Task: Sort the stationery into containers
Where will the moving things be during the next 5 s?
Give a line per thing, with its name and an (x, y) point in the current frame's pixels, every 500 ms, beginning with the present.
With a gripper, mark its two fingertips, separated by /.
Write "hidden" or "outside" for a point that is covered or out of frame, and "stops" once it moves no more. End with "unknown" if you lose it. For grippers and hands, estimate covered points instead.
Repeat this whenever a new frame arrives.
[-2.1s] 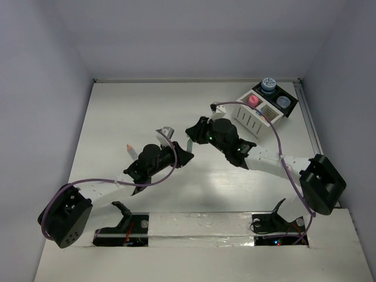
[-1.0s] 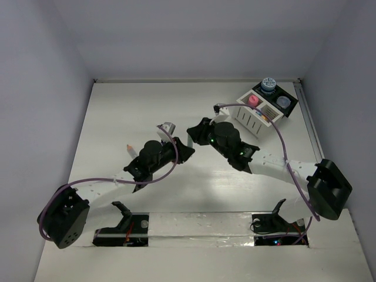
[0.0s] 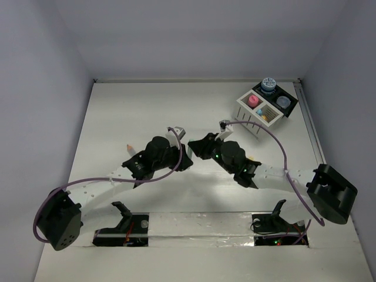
green highlighter: (190, 152) (210, 137) (230, 116) hidden hidden (266, 111) (271, 117) stops
yellow highlighter: hidden hidden hidden (163, 151) (163, 151) (163, 151) (163, 151) (163, 151) (163, 151) hidden (165, 130)
robot's left gripper: (190, 159)/(192, 160) (187, 148)/(200, 154) (178, 150)/(194, 159) (174, 150)/(190, 160) (174, 151)/(190, 160) (173, 150)/(189, 158) (162, 144)/(179, 147) (139, 137)/(158, 137) (137, 140)/(156, 141) (137, 141)/(156, 142) (153, 152)/(169, 152)
robot's right gripper: (188, 146)/(191, 146) (204, 131)/(207, 131) (270, 93)/(274, 95) (280, 89)/(284, 91) (270, 104)/(277, 106) (263, 94)/(279, 99) (189, 130)/(194, 129) (156, 149)/(164, 145) (156, 152)/(166, 148) (157, 148)/(160, 147) (160, 133)/(164, 132)

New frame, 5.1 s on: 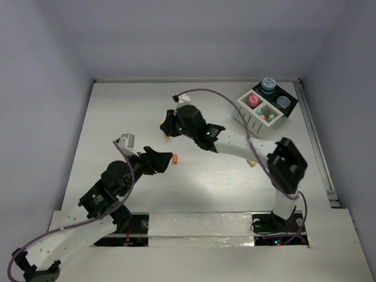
yellow highlighter: (165, 130) (176, 134) (178, 134) (179, 135) (182, 139) (184, 142) (183, 142) (183, 143) stops
yellow cap: (251, 162) (251, 162) hidden hidden hidden hidden hidden (249, 160) (250, 160) (250, 159) (245, 152)
robot's left gripper: (156, 153)/(172, 153) (175, 146)/(184, 146) (179, 141)/(185, 140) (181, 140)/(184, 140) (183, 144)/(185, 145) (184, 150)/(186, 151) stops
robot's right gripper: (161, 126)/(165, 125) (173, 129)/(176, 128) (174, 129)/(178, 128) (176, 129)/(180, 128) (218, 144)/(228, 145) (247, 160)/(256, 165) (244, 157)/(255, 165) (243, 152)/(253, 158) (244, 155)/(254, 159) (245, 157)/(254, 160) (247, 158)/(252, 159)

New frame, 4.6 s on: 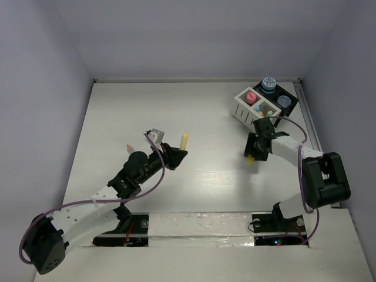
yellow highlighter: (183, 143) (187, 144) (190, 145) (191, 146) (189, 145) (187, 144) (185, 143) (184, 143) (185, 146) (186, 149) (189, 149)
yellow cap: (250, 159) (243, 151) (229, 141) (196, 125) (193, 125) (190, 129) (187, 132) (185, 133) (186, 136) (188, 139) (191, 139)
robot's left gripper: (184, 150)/(186, 151) (184, 150)/(186, 151) (191, 153)/(193, 154) (191, 154)/(193, 155) (189, 152)/(191, 153) (187, 150)/(189, 151) (186, 150)/(188, 151) (184, 149)/(186, 150) (186, 155)/(188, 155) (187, 161)/(189, 162) (188, 159)/(190, 160)
robot's right gripper: (245, 156)/(254, 159) (247, 158)/(251, 159) (225, 133)/(229, 134) (195, 119)/(199, 119) (192, 120)/(196, 120) (188, 126)/(192, 126) (186, 126)/(190, 126) (182, 129)/(185, 129) (185, 138)/(189, 138) (187, 146)/(190, 146) (186, 143)/(190, 143)

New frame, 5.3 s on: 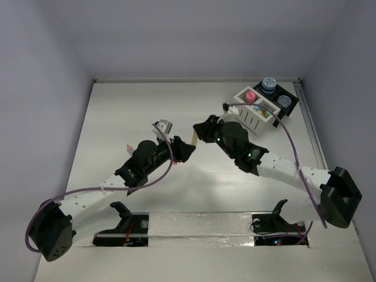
yellow highlighter: (195, 136) hidden hidden hidden hidden (261, 109) stops
yellow cap: (196, 126) hidden hidden hidden hidden (261, 106) stops
robot's left gripper: (186, 143)/(195, 146) (179, 147)/(193, 152) (178, 148)/(192, 154) stops
robot's right gripper: (195, 124)/(199, 124) (259, 88)/(263, 89) (267, 81)/(273, 82) (267, 91)/(272, 92) (260, 94)/(279, 99) (280, 114)/(286, 119) (276, 113)/(279, 118) (274, 113)/(276, 116) (273, 112)/(273, 114) (273, 114)/(273, 114) (277, 116)/(277, 116)

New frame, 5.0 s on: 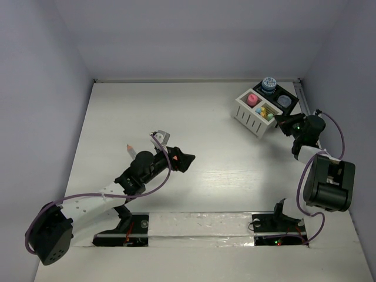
orange-tipped grey highlighter: (133, 153) (133, 153) (133, 153) hidden hidden hidden (167, 133) (181, 137) hidden (187, 139) (188, 139)
robot's left gripper: (181, 149)/(194, 155) (180, 149)/(194, 155) (167, 147)/(182, 146) (130, 155)/(144, 143) (130, 164)/(140, 156) (135, 155)/(138, 152) (161, 139)/(165, 138) (179, 144)/(182, 145) (184, 146)/(187, 147) (186, 148)/(193, 151) (186, 147)/(192, 149)
robot's right gripper: (277, 116)/(277, 116) (278, 115)/(279, 117) (279, 109)/(286, 119) (228, 131)/(237, 132) (221, 138)/(230, 137) (217, 140)/(227, 141) (203, 144)/(209, 143) (182, 135)/(191, 133) (179, 139)/(181, 139) (183, 134)/(184, 134) (180, 139)/(181, 139)

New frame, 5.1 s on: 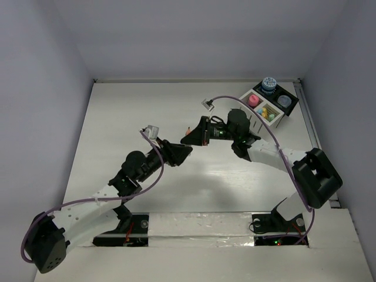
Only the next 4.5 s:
orange-tipped grey highlighter: (188, 139) (188, 139) (185, 138) (174, 135) (164, 132) (162, 132) (164, 133) (176, 133) (185, 132) (187, 131)
orange cap: hidden hidden hidden (175, 159) (175, 159) (174, 160) (178, 159) (191, 128) (193, 105) (189, 109)
robot's left gripper: (185, 145)/(191, 147) (190, 147)/(193, 148) (191, 149)/(192, 150) (176, 142)/(178, 142) (168, 141)/(170, 141) (166, 141)/(169, 141) (166, 141)/(169, 141) (182, 144)/(184, 144) (191, 142)/(193, 143) (191, 140)/(193, 141)
robot's right gripper: (181, 141)/(181, 141) (180, 143)/(180, 142) (180, 143)/(180, 142) (188, 141)/(193, 136) (182, 153)/(192, 152) (169, 158)/(179, 156) (173, 159)/(175, 158) (196, 113)/(198, 112) (189, 96)/(190, 96) (187, 103)/(188, 103)

